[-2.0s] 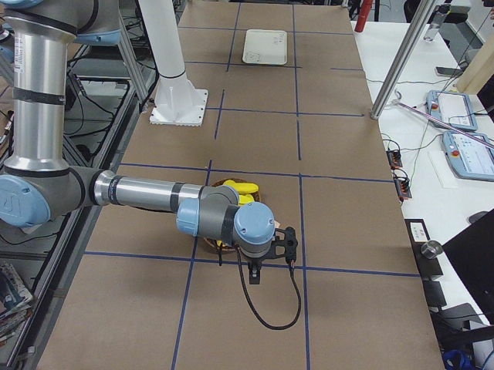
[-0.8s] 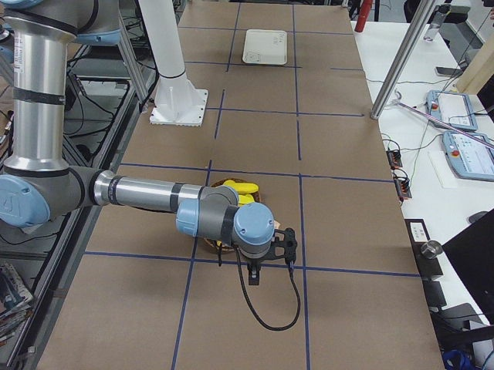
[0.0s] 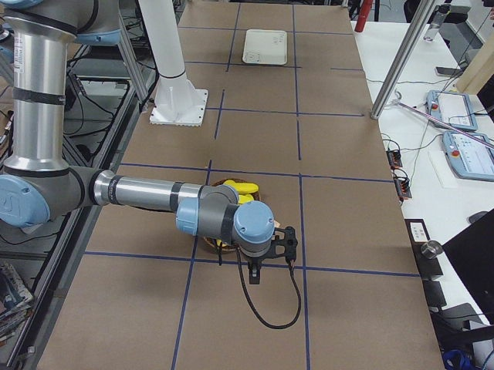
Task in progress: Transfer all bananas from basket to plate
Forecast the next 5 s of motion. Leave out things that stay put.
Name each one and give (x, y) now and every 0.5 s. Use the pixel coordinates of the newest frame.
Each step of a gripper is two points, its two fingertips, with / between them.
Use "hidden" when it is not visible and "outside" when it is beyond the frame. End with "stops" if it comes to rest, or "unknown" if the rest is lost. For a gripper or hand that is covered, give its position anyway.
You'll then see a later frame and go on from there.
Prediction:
robot's right gripper: (255, 244)/(255, 274) (263, 234)/(265, 264) (256, 230)/(258, 259) (245, 218)/(245, 244) (231, 206)/(233, 230) (226, 207)/(229, 230) (222, 209)/(225, 231) (218, 213)/(221, 236) stops

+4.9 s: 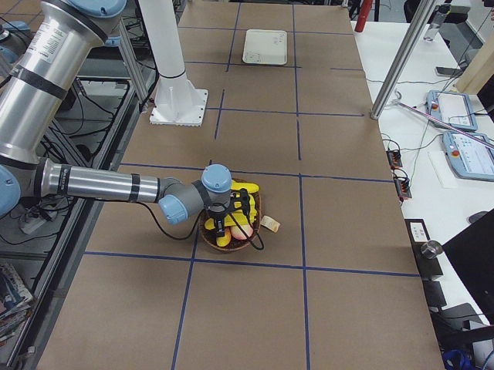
yellow banana: (230, 220) (228, 223) (227, 226) (236, 219) (256, 200) (276, 182) (291, 151) (291, 106) (278, 82) (271, 71) (264, 63)
robot's left gripper: outside outside outside outside outside outside outside (287, 0)/(286, 4) (293, 24)/(294, 25) (291, 42)/(294, 39) (282, 50)/(287, 41)
robot's right gripper: (217, 215)/(220, 233) (217, 221)/(219, 230) (216, 223)/(218, 233) (216, 225)/(217, 235) (222, 212)/(224, 223) (251, 199)/(253, 209) (283, 150)/(286, 159) (279, 104)/(281, 113) (267, 81)/(267, 89) (256, 67)/(256, 75) (250, 63)/(250, 71)

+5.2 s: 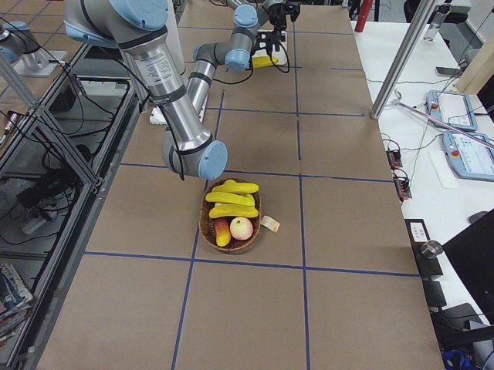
yellow banana: (261, 62) (259, 61) (257, 60) (257, 60) (257, 60) (258, 58) (260, 50) (262, 42) (264, 37) (266, 36) (268, 36)
robot's left gripper: (277, 52)/(282, 43) (266, 60)/(270, 50) (258, 64)/(261, 56) (257, 66)/(259, 61) (258, 66)/(259, 63) (261, 66)/(262, 63) (273, 61)/(275, 60) (268, 46)/(269, 47) (266, 37)/(266, 40) stops
robot's right gripper: (247, 62)/(248, 70) (244, 60)/(244, 68) (243, 60)/(243, 67) (243, 60)/(243, 67) (242, 57)/(243, 68) (242, 50)/(244, 69) (252, 51)/(253, 71) (264, 64)/(264, 83) (269, 77)/(268, 97) (270, 86)/(268, 105) (271, 87)/(268, 106)

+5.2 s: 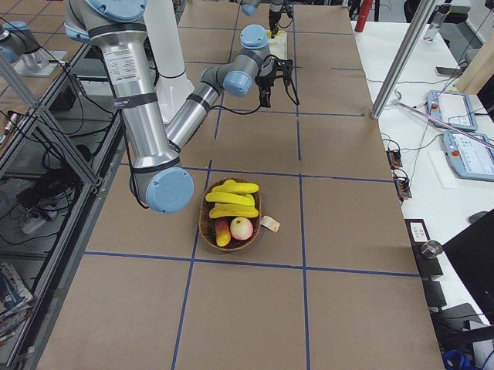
robot's left gripper: (269, 36)/(270, 39) (271, 33)/(273, 38) (276, 25)/(278, 33) (277, 21)/(280, 29) (277, 25)/(279, 33) stops
robot's right gripper: (271, 87)/(268, 106) (272, 89)/(269, 108) (270, 104)/(268, 124) (253, 146)/(254, 165) (239, 161)/(237, 182) (228, 170)/(226, 190) (222, 182)/(220, 196) (219, 189)/(217, 201) (217, 192)/(215, 205) (217, 195)/(214, 207) (216, 196)/(214, 206)

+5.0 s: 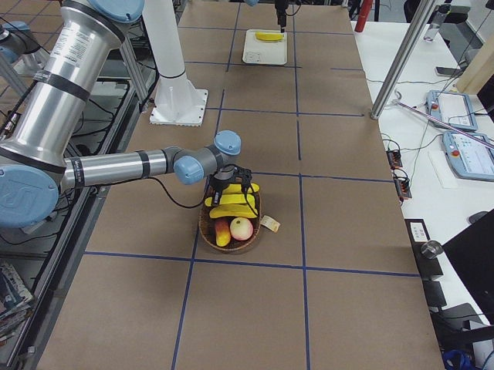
yellow banana: (230, 200) (233, 188) (236, 177) (238, 166) (257, 130) (270, 97) (262, 83) (260, 76) (259, 70) stops
robot's left gripper: (278, 26)/(280, 34) (278, 26)/(280, 34) (278, 26)/(280, 34) (277, 26)/(280, 34) (279, 28)/(282, 35) (279, 37)/(282, 44) (277, 51)/(280, 54) (272, 62)/(277, 58) (265, 66)/(269, 61) (256, 74)/(260, 69) (257, 76)/(259, 74)
robot's right gripper: (216, 197)/(214, 206) (217, 196)/(216, 204) (218, 186)/(216, 195) (221, 167)/(219, 175) (251, 123)/(251, 130) (257, 98)/(259, 104) (249, 83)/(250, 90) (246, 74)/(246, 80) (246, 71)/(247, 78) stops

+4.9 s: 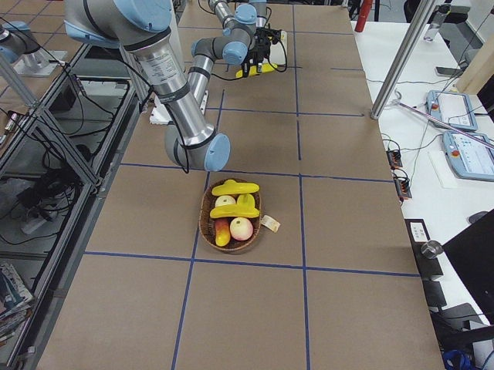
yellow banana: (257, 69) (264, 66) (271, 62) (276, 57) (272, 48) (269, 40) stops
robot's left gripper: (256, 76)/(259, 73) (258, 76)/(260, 74) (265, 74)/(266, 72) (278, 62)/(280, 62) (272, 49)/(273, 51) (266, 42)/(268, 45) (267, 42)/(268, 45) (267, 40)/(268, 44) (268, 32)/(270, 40) (272, 26)/(274, 32) (276, 25)/(278, 31)
robot's right gripper: (245, 70)/(245, 77) (243, 67)/(244, 78) (242, 60)/(243, 77) (246, 62)/(247, 79) (248, 65)/(249, 82) (248, 65)/(249, 82) (248, 66)/(249, 83) (248, 66)/(249, 83) (248, 69)/(248, 86) (245, 92)/(244, 109) (237, 113)/(236, 130)

